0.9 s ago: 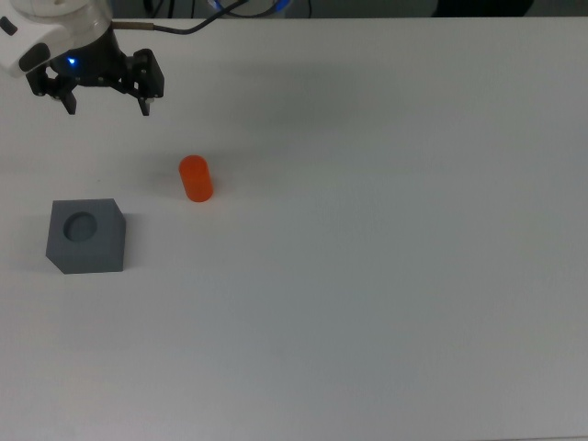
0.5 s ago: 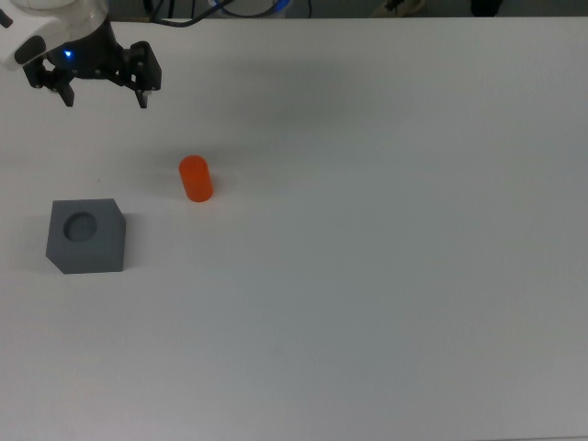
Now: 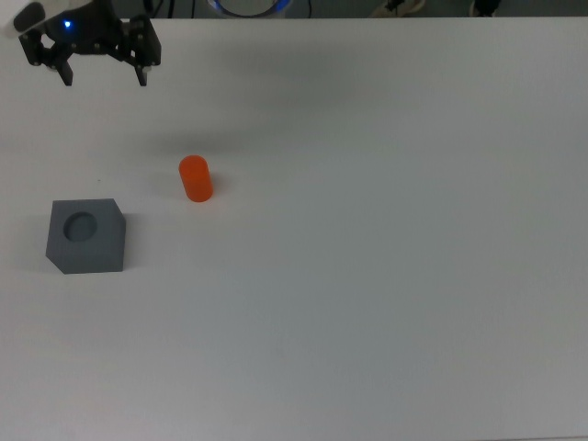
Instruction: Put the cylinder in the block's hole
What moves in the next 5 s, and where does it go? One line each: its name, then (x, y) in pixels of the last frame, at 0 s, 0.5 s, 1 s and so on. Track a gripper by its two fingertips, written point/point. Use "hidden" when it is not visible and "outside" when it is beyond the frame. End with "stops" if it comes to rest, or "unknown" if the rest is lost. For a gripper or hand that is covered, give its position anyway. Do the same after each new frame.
orange cylinder: (196, 178) (196, 178) (196, 178) (196, 178) (193, 181) (145, 193) (88, 207) (75, 212) (74, 216) stops
gripper: (69, 81)/(138, 83) (107, 88)/(172, 84) (159, 153)/(215, 145) (166, 170)/(214, 161) (175, 173)/(204, 168) (146, 181)/(179, 177) (63, 194)/(97, 196) (51, 194)/(85, 196) (54, 198)/(87, 200) (35, 188)/(97, 191) (30, 109)/(100, 109)

